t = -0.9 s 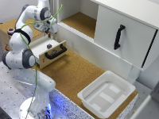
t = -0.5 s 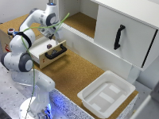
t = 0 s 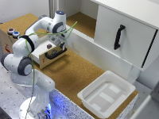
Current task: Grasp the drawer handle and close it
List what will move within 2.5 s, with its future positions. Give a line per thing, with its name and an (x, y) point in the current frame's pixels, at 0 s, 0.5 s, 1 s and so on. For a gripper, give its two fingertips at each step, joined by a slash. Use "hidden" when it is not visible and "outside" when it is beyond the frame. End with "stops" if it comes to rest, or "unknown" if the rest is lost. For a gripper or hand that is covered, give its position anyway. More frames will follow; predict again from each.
gripper: (64, 46)/(57, 41) (66, 48)/(59, 45) (67, 48)/(60, 45) (70, 52)/(62, 48) (70, 55)/(63, 51) (67, 54)/(65, 53)

